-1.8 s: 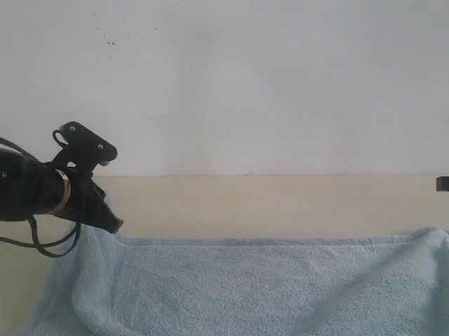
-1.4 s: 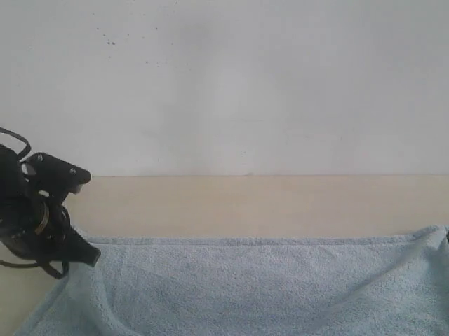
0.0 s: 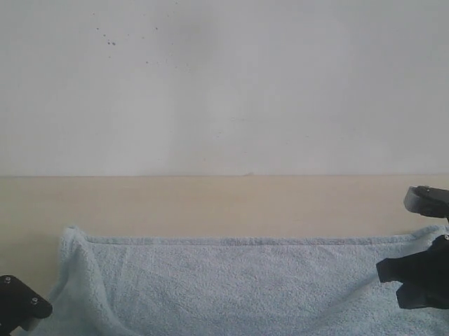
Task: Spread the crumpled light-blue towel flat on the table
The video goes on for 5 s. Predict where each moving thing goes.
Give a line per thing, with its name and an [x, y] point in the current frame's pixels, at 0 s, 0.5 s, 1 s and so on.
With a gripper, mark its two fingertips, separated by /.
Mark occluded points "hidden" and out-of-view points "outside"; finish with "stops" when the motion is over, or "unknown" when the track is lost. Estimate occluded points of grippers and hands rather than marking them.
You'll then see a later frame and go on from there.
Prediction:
robot's left gripper: outside outside [19, 317]/[23, 319] [83, 306]/[87, 308] [93, 292]/[96, 294] stops
robot's right gripper: [401, 301]/[401, 301] [405, 284]/[405, 284] outside outside outside outside outside outside outside outside [442, 297]/[442, 297]

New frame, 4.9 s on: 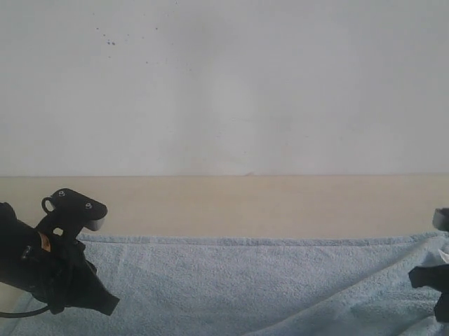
light-blue towel: [241, 288] [241, 288] [241, 288] [241, 288] [241, 288] [242, 287] [243, 286] [245, 284] [248, 280] stops
robot's left gripper: [93, 291]/[97, 293] [93, 291]/[96, 293] [94, 291]/[97, 293] [96, 286]/[99, 287] [108, 255]/[111, 257] [100, 232]/[102, 233] [95, 229]/[97, 229] [108, 241]/[110, 242] [109, 151]/[111, 151] [36, 189]/[38, 189] [28, 203]/[31, 203]
robot's right gripper: [436, 319]/[436, 319] outside outside outside outside [438, 239]/[438, 239] [448, 241]/[448, 241] [447, 244]/[447, 244] outside outside outside

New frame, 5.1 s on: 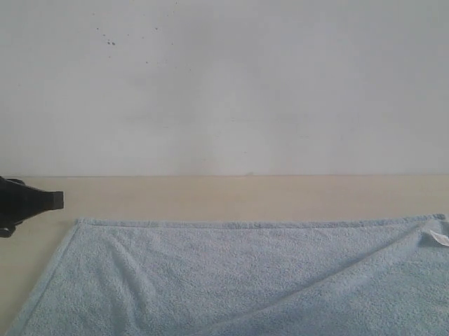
robot's left gripper: [37, 201]/[40, 201] [50, 206]/[53, 206] [42, 199]/[45, 199] outside outside stops

